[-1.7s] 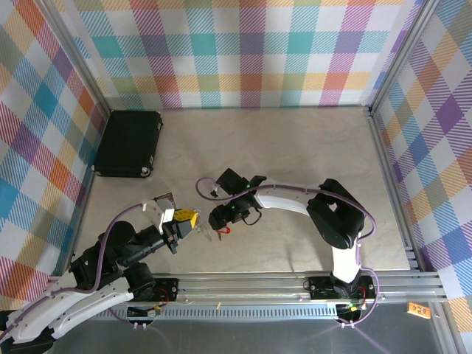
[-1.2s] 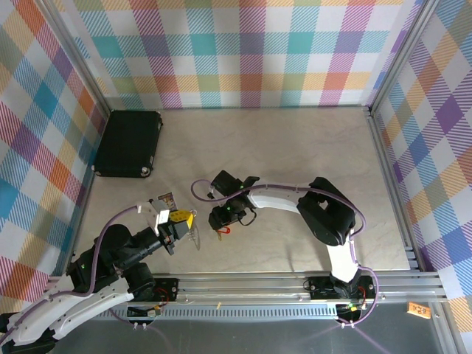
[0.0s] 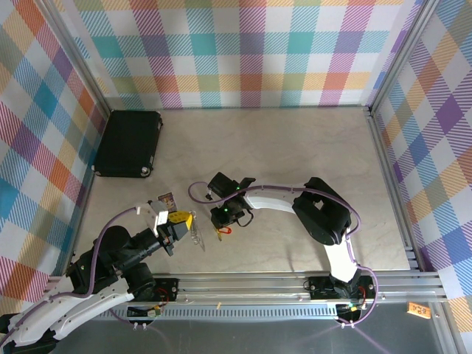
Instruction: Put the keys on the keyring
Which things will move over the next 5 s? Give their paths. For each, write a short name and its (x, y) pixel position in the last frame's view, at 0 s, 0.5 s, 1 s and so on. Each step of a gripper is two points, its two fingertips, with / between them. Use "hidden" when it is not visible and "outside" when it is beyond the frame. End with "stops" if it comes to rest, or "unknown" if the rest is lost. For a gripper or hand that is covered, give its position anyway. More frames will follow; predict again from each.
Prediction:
key with red tag: (223, 232) (226, 232) (239, 239) (249, 243) (253, 246) (253, 246) (253, 246) (253, 246) (255, 244) (258, 242) (260, 240)
metal keyring with fob: (196, 230) (197, 230) (205, 229) (210, 229) stops
robot's left gripper: (191, 215)/(192, 215) (191, 215)/(192, 215) (197, 215)/(197, 215) (207, 218)/(207, 218) stops
robot's right gripper: (217, 226)/(220, 224) (221, 225)/(222, 224) (239, 230)/(240, 230) (256, 238)/(257, 238) (255, 237)/(263, 234) (255, 238)/(262, 235) (255, 238)/(259, 236) (256, 238)/(259, 237) (259, 237)/(260, 237) (265, 235)/(266, 235) (265, 233)/(266, 232)

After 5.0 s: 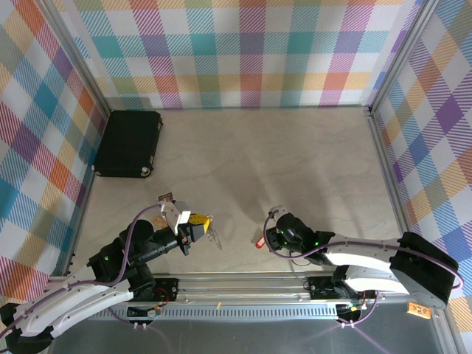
key with red tag: (260, 240) (262, 240) (262, 240) (262, 240) (262, 240) (262, 240) (262, 240) (263, 239) (264, 240) (258, 232) (247, 229)
metal keyring with fob: (212, 232) (211, 232) (210, 232) (213, 231) (214, 232) (212, 232) (213, 233) (212, 233) (213, 233) (216, 234) (222, 237)
robot's left gripper: (209, 219)/(209, 220) (207, 219)/(207, 219) (205, 219)/(206, 220) (208, 220)/(208, 220) (209, 220)/(209, 221) (209, 220)/(209, 221) (209, 220)/(209, 221) (209, 220)/(209, 221) (209, 220)/(210, 221) (212, 221)/(213, 222) (218, 224)/(218, 225)
robot's right gripper: (265, 233)/(266, 233) (267, 224)/(281, 221) (266, 227)/(279, 226) (266, 234)/(276, 234) (267, 236)/(274, 236) (265, 236)/(271, 236) (267, 236)/(270, 236) (267, 235)/(268, 235) (268, 235)/(269, 235) (259, 224)/(259, 224) (251, 223)/(251, 222)

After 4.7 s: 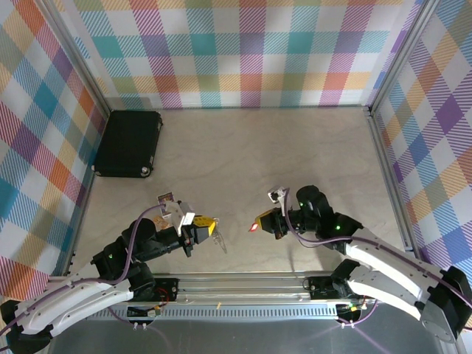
key with red tag: (254, 226) (242, 231) (236, 231) (235, 229) (233, 229) (232, 229) (231, 230) (230, 229) (230, 231) (229, 234) (229, 236)
metal keyring with fob: (218, 235) (224, 238) (228, 240) (229, 240) (229, 240) (229, 240) (227, 240) (227, 240) (226, 241) (226, 243) (226, 245)
robot's left gripper: (215, 222)/(215, 223) (220, 226)/(221, 226) (224, 225)/(224, 226) (225, 226)/(226, 227) (226, 226)/(226, 227) (225, 226)/(226, 227) (225, 227)/(226, 227) (225, 226)/(225, 227) (225, 227)/(225, 228) stops
robot's right gripper: (256, 221)/(257, 220) (244, 225)/(244, 224) (236, 228)/(236, 227) (236, 224)/(236, 223) (234, 227)/(234, 227) (233, 224)/(233, 224) (231, 224)/(231, 224) (230, 224)/(230, 223) (229, 225)/(229, 224) (229, 227)/(229, 227) (228, 232)/(228, 232)

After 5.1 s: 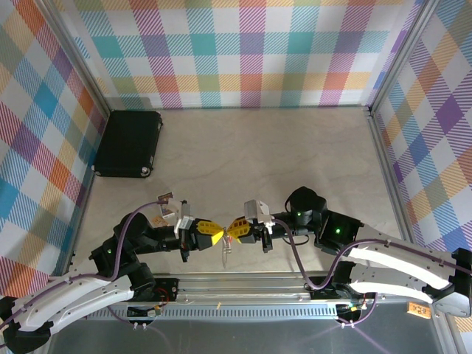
robot's left gripper: (224, 231)/(224, 231) (223, 230)/(223, 231) (222, 228)/(222, 229) (221, 223)/(221, 223) (225, 222)/(225, 223) (226, 222)/(226, 223) (227, 222)/(227, 223) (225, 214)/(227, 223) (228, 222)/(230, 228) (230, 223)/(230, 227) (227, 225)/(227, 226)
robot's right gripper: (229, 233)/(229, 233) (230, 235)/(230, 234) (232, 240)/(232, 231) (237, 226)/(238, 217) (230, 229)/(231, 217) (228, 227)/(229, 221) (229, 225)/(229, 224) (232, 225)/(232, 225) (234, 227)/(234, 227) (233, 227)/(233, 227) (230, 227)/(230, 226)

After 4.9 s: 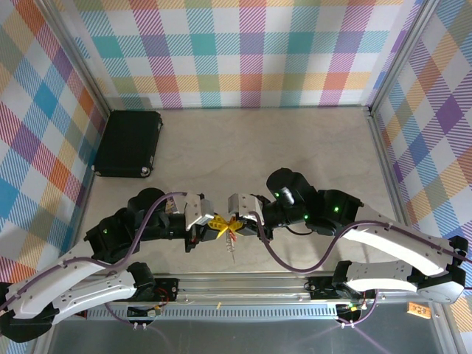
robot's left gripper: (227, 226)/(227, 226) (225, 220)/(226, 221) (227, 220)/(227, 221) (228, 220)/(228, 221) (228, 215)/(230, 226) (229, 220)/(230, 225) (230, 224)/(230, 225) (233, 222)/(234, 226) (231, 224)/(231, 224) (235, 221)/(235, 222) (234, 219)/(234, 220)
robot's right gripper: (230, 227)/(230, 227) (232, 229)/(232, 223) (233, 230)/(234, 214) (232, 221)/(232, 219) (233, 221)/(233, 221) (236, 226)/(236, 226) (236, 226)/(236, 226) (237, 227)/(237, 226) (235, 226)/(235, 224) (237, 226)/(237, 221) (238, 224)/(239, 220)

